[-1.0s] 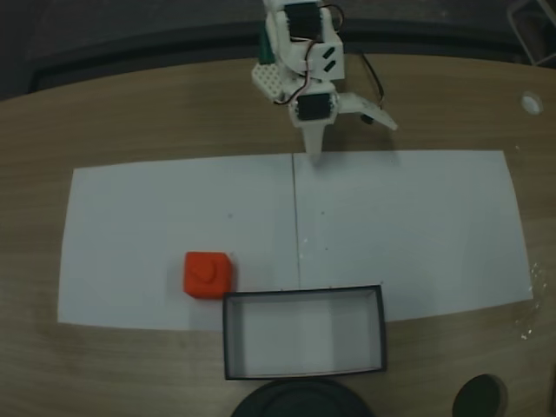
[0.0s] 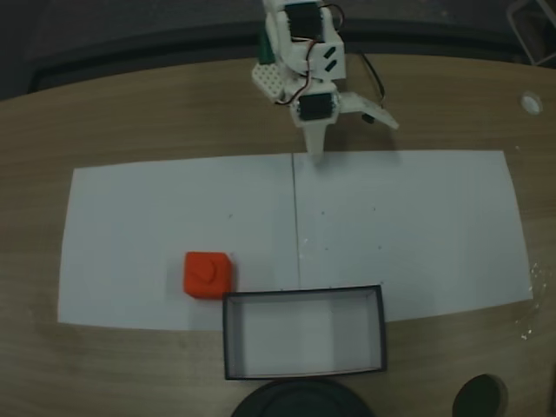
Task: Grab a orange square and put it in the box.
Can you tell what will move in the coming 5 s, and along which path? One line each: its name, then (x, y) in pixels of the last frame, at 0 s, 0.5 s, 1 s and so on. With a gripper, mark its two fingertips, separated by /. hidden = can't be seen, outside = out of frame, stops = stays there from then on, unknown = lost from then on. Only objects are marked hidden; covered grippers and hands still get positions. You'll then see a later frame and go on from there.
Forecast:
orange square block: (208, 275) (208, 275) (208, 275) (208, 275) (205, 279) (315, 276) (319, 314) (300, 337) (298, 331) stops
black-rimmed open box: (305, 333) (305, 333) (305, 333) (305, 333) (306, 334) (320, 330) stops
gripper: (322, 178)/(322, 178) (276, 164)/(279, 169) (243, 227)/(261, 188) (210, 284)/(234, 235) (196, 303)/(209, 280) (352, 297)/(344, 275) (325, 344)/(323, 316) (327, 336)/(324, 286) (383, 160)/(378, 155) (291, 41)/(291, 42) (279, 171)/(279, 171)

